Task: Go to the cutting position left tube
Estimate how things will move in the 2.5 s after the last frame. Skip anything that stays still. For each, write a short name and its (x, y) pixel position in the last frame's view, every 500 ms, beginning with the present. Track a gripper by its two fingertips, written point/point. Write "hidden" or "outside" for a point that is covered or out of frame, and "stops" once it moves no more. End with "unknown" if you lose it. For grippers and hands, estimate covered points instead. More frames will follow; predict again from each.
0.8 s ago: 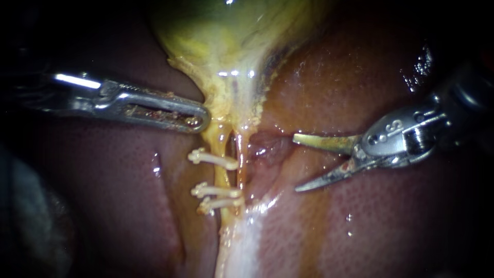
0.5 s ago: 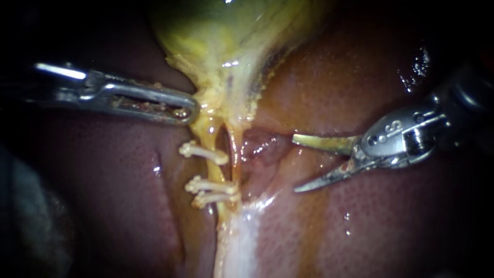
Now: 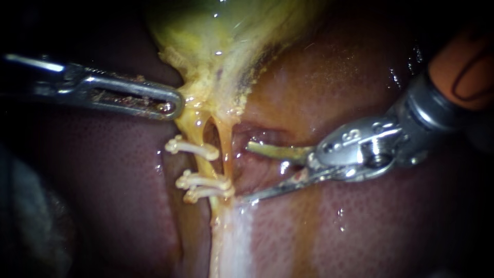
yellow tube with three clips: (205, 163) (205, 163) (205, 163) (198, 166) (191, 167) (187, 161)
right gripper: (248, 146)/(236, 202) (232, 149)/(219, 200) (217, 153)/(202, 197) (198, 166)/(178, 204) (170, 180)/(151, 193) (146, 181)/(138, 185)

